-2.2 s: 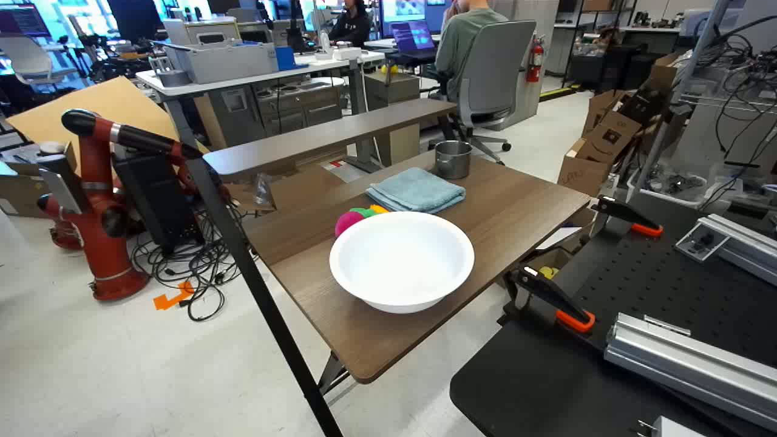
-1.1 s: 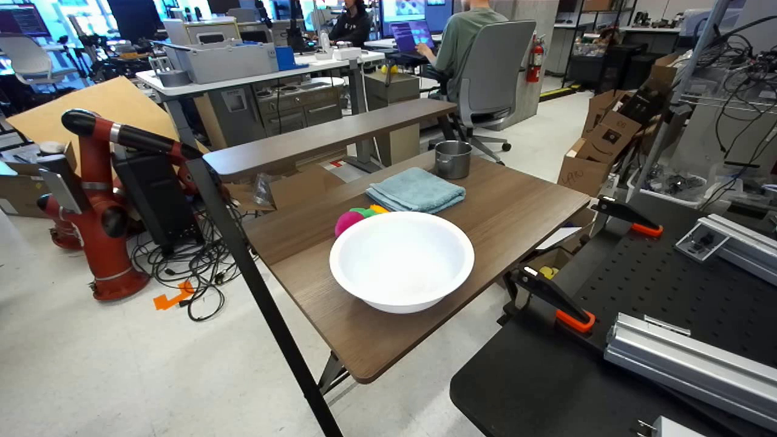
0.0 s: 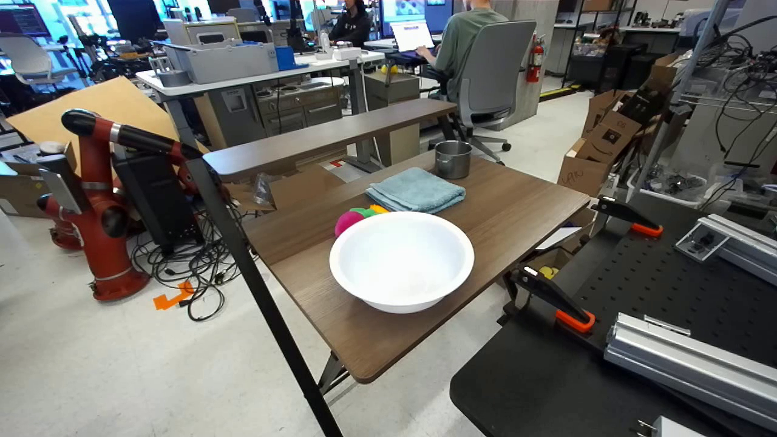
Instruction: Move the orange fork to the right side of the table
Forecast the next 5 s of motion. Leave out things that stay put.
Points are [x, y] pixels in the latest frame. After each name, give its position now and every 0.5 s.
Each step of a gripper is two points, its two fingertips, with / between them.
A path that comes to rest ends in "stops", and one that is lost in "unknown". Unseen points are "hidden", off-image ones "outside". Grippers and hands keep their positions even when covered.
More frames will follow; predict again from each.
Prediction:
gripper: outside [588, 52]/[542, 41] [520, 108]/[469, 105] [505, 126]/[454, 124] [506, 128]/[455, 126] [501, 164]/[451, 166] [487, 178]/[439, 180] [464, 194]/[417, 196] [444, 212]/[399, 214] [435, 218]/[392, 222] [425, 222]/[383, 226]

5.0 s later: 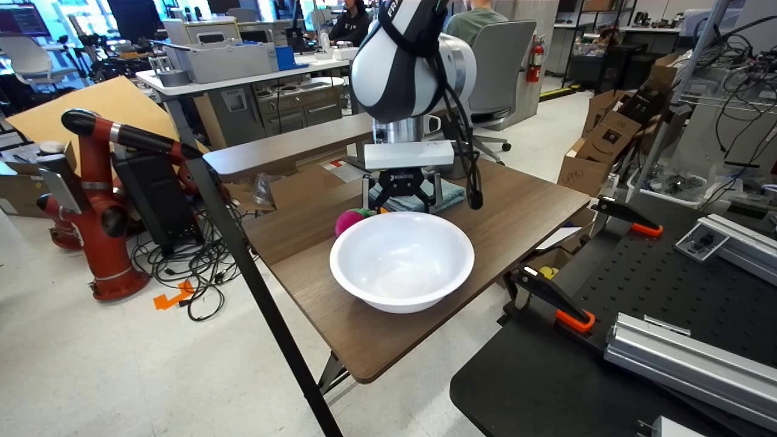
orange-handled fork: [388, 216] [388, 216] [388, 216] [387, 215] [384, 197] [388, 174] [437, 159] [496, 163] [528, 172] [536, 180] [535, 195]
gripper: [425, 222]/[383, 226] [415, 226]/[374, 231] [397, 229]/[380, 232] [394, 230]/[384, 232] [390, 221]/[380, 223] [393, 184]/[382, 185] [443, 168]/[432, 168] [502, 172]/[491, 172] [536, 183]/[525, 182] [542, 192]/[532, 190] [539, 207]/[529, 205]

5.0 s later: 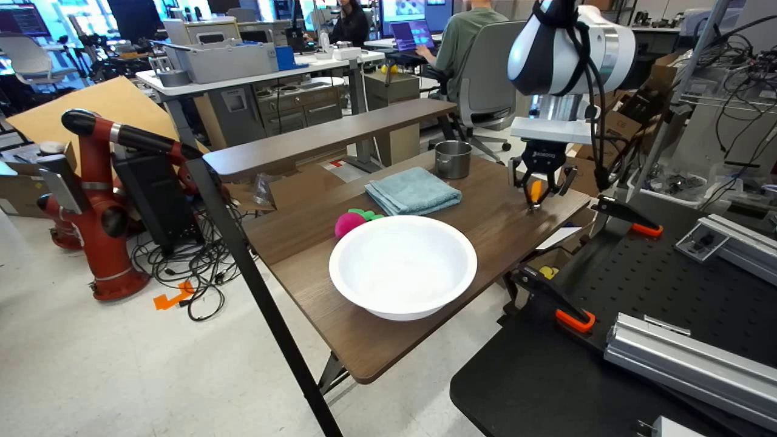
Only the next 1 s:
gripper: [539, 207]/[529, 205] [541, 204]/[518, 200] [549, 193]/[508, 186]

